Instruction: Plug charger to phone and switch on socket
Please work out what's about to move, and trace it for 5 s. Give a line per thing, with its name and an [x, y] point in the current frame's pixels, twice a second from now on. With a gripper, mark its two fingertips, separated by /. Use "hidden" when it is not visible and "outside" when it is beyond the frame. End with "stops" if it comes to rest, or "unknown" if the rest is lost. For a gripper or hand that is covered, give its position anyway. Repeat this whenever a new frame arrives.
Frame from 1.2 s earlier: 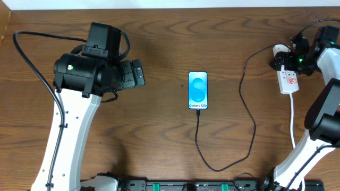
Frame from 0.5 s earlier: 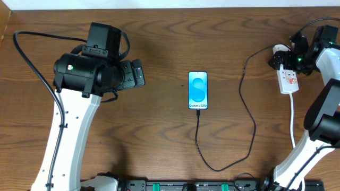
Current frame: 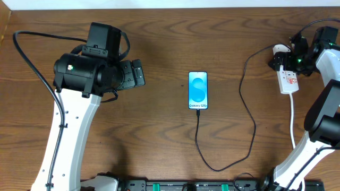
robot's left gripper: [108, 82]/[140, 75] [108, 82]/[140, 75] [108, 82]/[140, 75] [108, 82]/[140, 75] [108, 82]/[140, 75] [108, 82]/[140, 75] [108, 82]/[140, 76] [103, 85]/[135, 80] [90, 98]/[119, 91] [90, 111]/[116, 104] [94, 109]/[123, 108]
robot's right gripper: [267, 64]/[288, 67] [267, 64]/[288, 67] [266, 65]/[287, 68] [270, 63]/[294, 69] [309, 38]/outside [308, 41]/outside [307, 44]/outside stops

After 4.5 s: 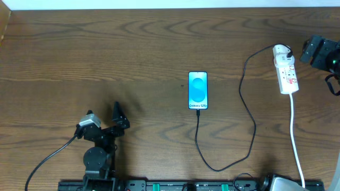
robot's left gripper: [90, 111]/[116, 104] [94, 109]/[123, 108] stops
robot's right gripper: [307, 44]/outside [307, 44]/outside [307, 44]/outside [307, 44]/outside [309, 45]/outside [279, 77]/[311, 80] [261, 105]/[289, 109] [263, 105]/[293, 108] stops

